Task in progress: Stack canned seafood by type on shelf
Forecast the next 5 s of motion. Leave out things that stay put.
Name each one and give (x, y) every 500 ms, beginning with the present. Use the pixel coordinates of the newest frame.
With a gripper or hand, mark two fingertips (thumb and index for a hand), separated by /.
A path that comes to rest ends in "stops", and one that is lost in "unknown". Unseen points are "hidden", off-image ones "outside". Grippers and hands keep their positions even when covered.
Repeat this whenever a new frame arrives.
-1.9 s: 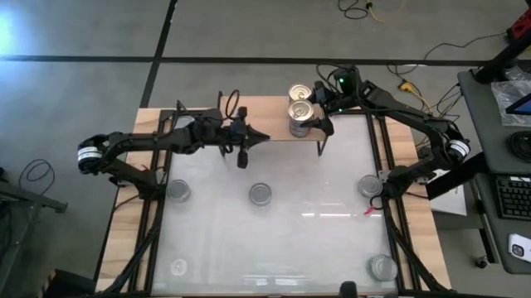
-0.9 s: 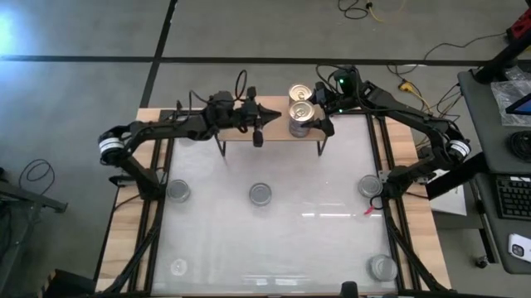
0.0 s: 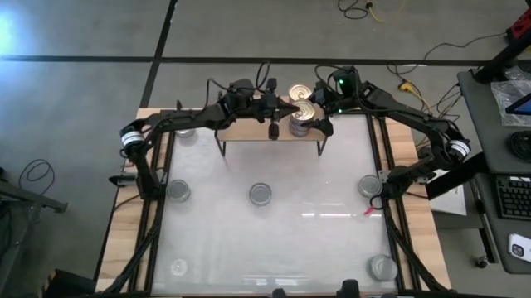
robot's left gripper: (299, 108)/(299, 108) (307, 108)/(307, 108) (308, 113)/(308, 113) (303, 113)/(303, 113) (304, 112)/(304, 112) (302, 106)/(302, 106) (291, 134)/(291, 134) (261, 175)/(261, 175) (239, 203)/(239, 203) (236, 197)/(234, 206) (243, 196)/(240, 212)
robot's right gripper: (301, 124)/(300, 105) (301, 124)/(300, 105) (302, 125)/(300, 106) (302, 125)/(301, 106) (308, 129)/(307, 110) (317, 127)/(317, 107) (313, 151)/(309, 128) (300, 193)/(298, 168) (275, 216)/(279, 195) (269, 211)/(276, 192) (274, 197)/(282, 179)

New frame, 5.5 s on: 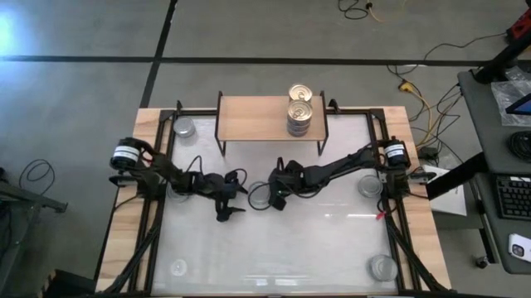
short silver can: (259, 192) (258, 190) (256, 190) (254, 190) (253, 191) (252, 191) (251, 191) (250, 186) (246, 162) (244, 115) (246, 108)
robot's left gripper: (248, 192)/(245, 208) (242, 184)/(241, 200) (248, 181)/(247, 200) (250, 182)/(249, 201) (251, 183)/(249, 202) (253, 184)/(251, 203) (256, 184)/(253, 204) (252, 181)/(250, 200) (249, 153)/(249, 176) (243, 105)/(248, 125) (245, 97)/(249, 116)
robot's right gripper: (270, 193)/(280, 176) (271, 191)/(281, 174) (266, 186)/(275, 170) (261, 188)/(270, 171) (269, 193)/(277, 176) (263, 195)/(270, 177) (258, 196)/(266, 178) (264, 198)/(272, 179) (266, 201)/(274, 180) (274, 218)/(280, 195) (281, 226)/(287, 203)

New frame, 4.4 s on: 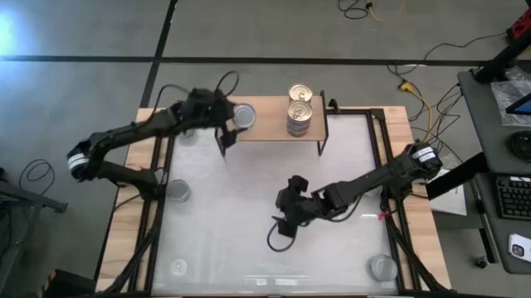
short silver can: (243, 116) (246, 109) (246, 104) (243, 106) (241, 102) stops
hand on the right: outside outside outside outside outside (290, 296)/(298, 291) (290, 293)/(297, 279) (289, 287)/(298, 272) stops
robot's left gripper: (241, 108)/(247, 128) (245, 98)/(248, 117) (243, 96)/(247, 115) (240, 100)/(243, 118) (238, 95)/(242, 112) (239, 95)/(242, 113) (238, 95)/(242, 113) (239, 95)/(242, 113) (240, 94)/(243, 112) stops
robot's right gripper: (272, 215)/(279, 193) (280, 225)/(287, 203) (282, 225)/(288, 202) (259, 180)/(261, 154) (250, 118)/(256, 96) (247, 101)/(254, 82) (253, 93)/(258, 81) (249, 86)/(253, 80) (247, 92)/(247, 91) (247, 94)/(247, 94) (248, 96)/(248, 96)

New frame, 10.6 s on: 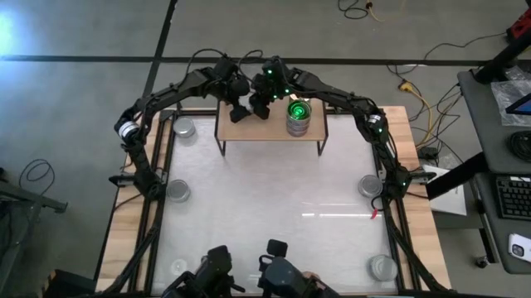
hand on the left: (213, 277)/(205, 259) (215, 276)/(207, 258) (218, 276)/(212, 257) (221, 276)/(214, 257) (222, 275)/(215, 257) (222, 275)/(216, 257) (219, 278)/(212, 259) stops
hand on the right: (290, 286)/(300, 272) (290, 286)/(300, 272) (290, 286)/(300, 272) (292, 287)/(302, 273) (293, 287)/(303, 275) (294, 287)/(304, 274) (295, 289)/(305, 276) (298, 291)/(308, 279) (299, 292)/(309, 280) (299, 292)/(309, 281) (292, 293)/(300, 281)
robot's left gripper: (244, 96)/(249, 113) (245, 94)/(250, 111) (250, 91)/(255, 108) (254, 93)/(258, 109) (255, 94)/(260, 110) (258, 93)/(262, 108) (254, 96)/(258, 112) (251, 93)/(255, 109) stops
robot's right gripper: (252, 99)/(252, 99) (252, 98)/(252, 97) (250, 93)/(251, 93) (253, 96)/(253, 96) (256, 99)/(256, 99) (256, 96)/(256, 96) (256, 97)/(256, 97) (261, 97)/(261, 96) (262, 98)/(262, 98) (262, 97)/(262, 97) (259, 94)/(259, 93)

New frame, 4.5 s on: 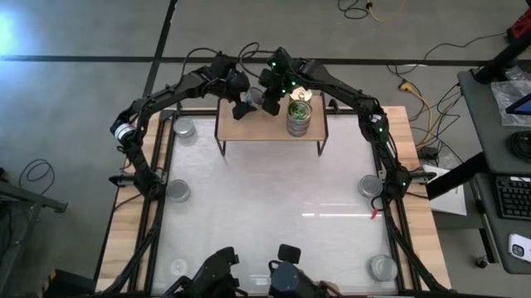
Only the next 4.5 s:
hand on the left: (216, 280)/(208, 262) (216, 280)/(209, 262) (216, 280)/(209, 262) (216, 280)/(209, 262) (215, 281)/(208, 263) (214, 281)/(206, 264) (216, 281)/(209, 263) (223, 280)/(217, 262) (225, 283)/(218, 265) (222, 286)/(215, 269)
hand on the right: (299, 292)/(309, 281) (292, 293)/(300, 281) (285, 293)/(292, 282) (281, 294)/(288, 282) (282, 293)/(289, 281) (283, 293)/(290, 281) (284, 293)/(290, 281) outside outside outside
robot's left gripper: (251, 92)/(256, 109) (252, 91)/(257, 108) (252, 91)/(257, 108) (251, 93)/(256, 110) (251, 95)/(255, 111) (250, 93)/(254, 110) (253, 89)/(257, 105) (262, 91)/(263, 94) (266, 96)/(266, 96) (252, 106)/(252, 106)
robot's right gripper: (262, 97)/(262, 97) (259, 94)/(259, 93) (248, 95)/(248, 95) (248, 97)/(248, 97) (250, 99)/(250, 99) (251, 100)/(251, 100) (254, 89)/(254, 88) (273, 84)/(273, 83) (274, 87)/(274, 86) (277, 90)/(277, 89)

